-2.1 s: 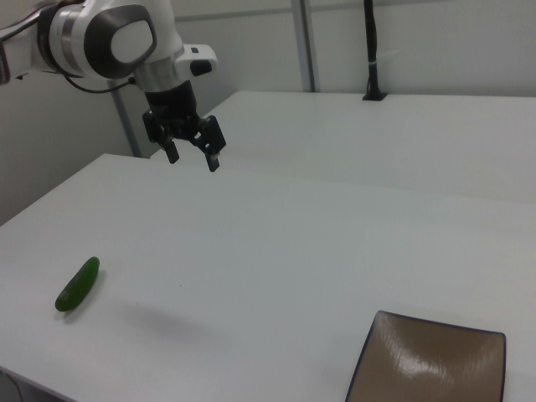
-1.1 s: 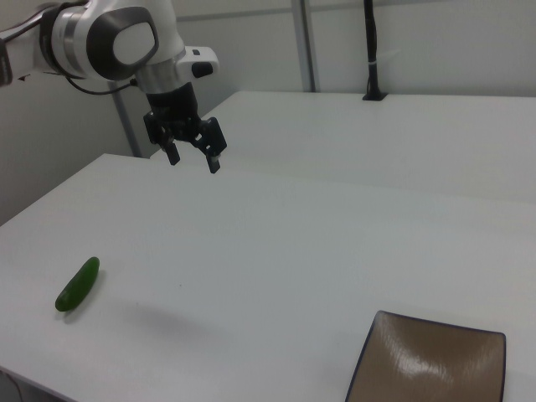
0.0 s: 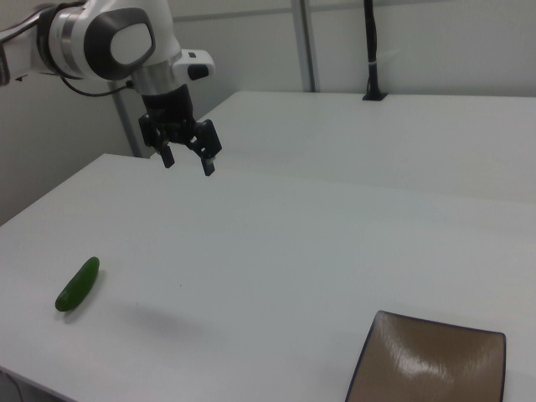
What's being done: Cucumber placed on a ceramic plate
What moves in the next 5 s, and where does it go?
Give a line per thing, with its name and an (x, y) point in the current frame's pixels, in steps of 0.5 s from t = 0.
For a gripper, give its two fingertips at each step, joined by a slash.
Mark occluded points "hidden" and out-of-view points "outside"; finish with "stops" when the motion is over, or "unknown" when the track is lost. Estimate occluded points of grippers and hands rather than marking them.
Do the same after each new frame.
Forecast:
green cucumber: (79, 286) (79, 286) (79, 286) (79, 286) (79, 286) (79, 286) (78, 286) (76, 287) (73, 288) (83, 265) (95, 234)
gripper: (210, 174)/(174, 167) (193, 180)/(156, 174) (143, 186)/(106, 183) (102, 200)/(65, 199) (77, 227)/(45, 225) (96, 254)/(66, 251) (91, 277)/(61, 275) (91, 291)/(63, 289) (85, 294)/(71, 293) (91, 282)/(76, 280) (105, 235)/(89, 234)

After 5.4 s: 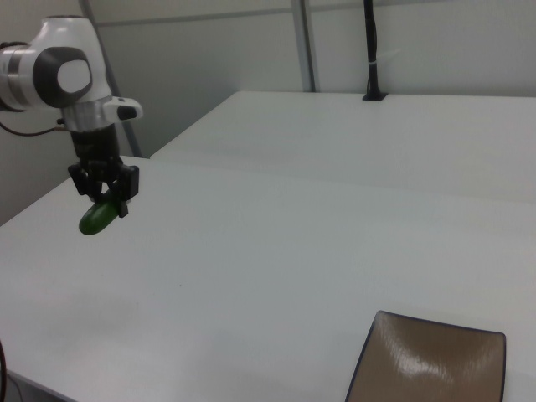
green cucumber: (106, 209) (154, 203) (233, 241) (313, 282) (386, 322) (415, 362) (422, 364) (428, 364) (433, 364) (430, 364) (428, 364)
gripper: (125, 217)/(108, 215) (172, 211)/(154, 207) (246, 220)/(225, 217) (341, 258)/(319, 254) (407, 328)/(382, 324) (436, 367)/(411, 362) (453, 370)/(407, 362) (461, 346)/(404, 336) (394, 248)/(344, 234) (270, 175)/(233, 161) (208, 166)/(173, 156)

